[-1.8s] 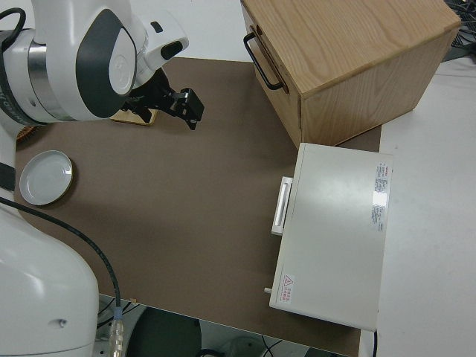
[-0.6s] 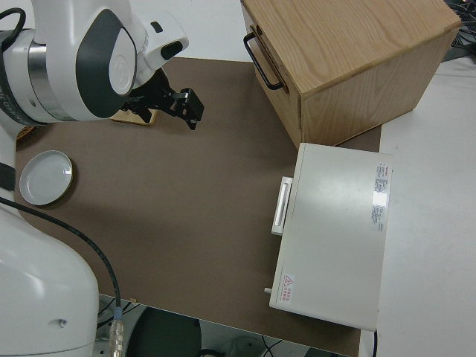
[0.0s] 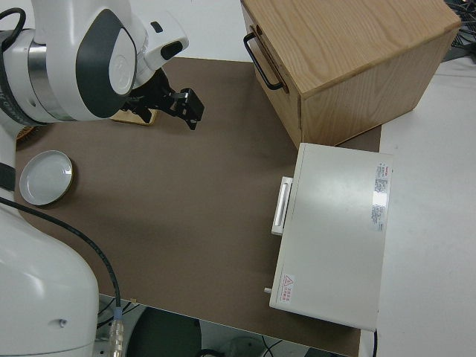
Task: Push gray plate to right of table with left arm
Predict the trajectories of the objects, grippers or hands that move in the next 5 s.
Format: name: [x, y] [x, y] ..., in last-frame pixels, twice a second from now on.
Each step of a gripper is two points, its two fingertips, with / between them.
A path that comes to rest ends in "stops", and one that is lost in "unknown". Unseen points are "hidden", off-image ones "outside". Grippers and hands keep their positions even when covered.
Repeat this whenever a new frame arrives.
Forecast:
gray plate: [46, 178] [46, 178] [46, 178] [46, 178] [46, 178] [46, 178] [46, 178] [46, 178] [46, 178] [53, 180] [65, 184]
left gripper: outside outside outside outside outside [31, 184]/[13, 185] [30, 184]/[18, 184] [29, 183]/[20, 184] [27, 182]/[23, 183] [33, 184]/[31, 184] [45, 187]/[42, 188]

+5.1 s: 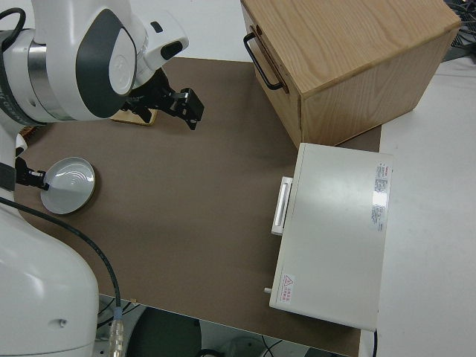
gray plate: [68, 185] [87, 190] [109, 196] [131, 203] [148, 207] [161, 208] [164, 207] stops
left gripper: [48, 188]/[45, 189] [67, 191]/[64, 192] [88, 196]/[85, 196] [110, 201]/[107, 201] [126, 203]/[123, 203] [139, 205]/[135, 205] [146, 206]/[136, 206] [148, 206]/[132, 206] [145, 205]/[123, 206] [116, 190]/[93, 191] outside

